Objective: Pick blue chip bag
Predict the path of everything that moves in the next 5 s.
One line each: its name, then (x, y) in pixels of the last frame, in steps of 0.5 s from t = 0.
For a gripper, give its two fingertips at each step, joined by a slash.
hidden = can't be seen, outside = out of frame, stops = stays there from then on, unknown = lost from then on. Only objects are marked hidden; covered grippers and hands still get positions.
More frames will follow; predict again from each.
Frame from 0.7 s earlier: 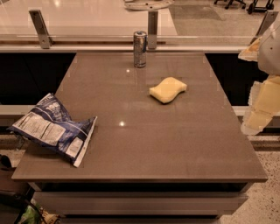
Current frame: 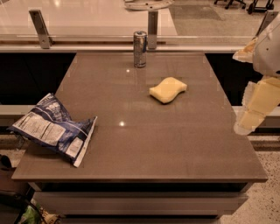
robot gripper: (238, 131)/(234, 57) (209, 131)/(210, 60) (180, 131)/(185, 63) (156, 132)/(165, 66) (144, 134)/(154, 70) (131, 136)/(142, 74) (117, 138)/(131, 78) (101, 141)/(119, 82) (85, 144)/(108, 86) (69, 150)/(93, 90) (56, 153)/(77, 94)

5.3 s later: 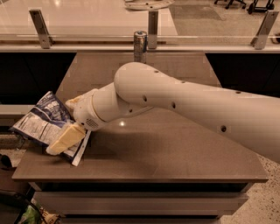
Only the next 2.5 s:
blue chip bag: (54, 128) (52, 123) (51, 122) (51, 122) (51, 121) (53, 109)
robot gripper: (49, 151)/(66, 103) (49, 140)/(60, 113) (49, 135)/(56, 117) (49, 133)/(54, 118) (49, 132)/(55, 117) (54, 121)/(60, 105)

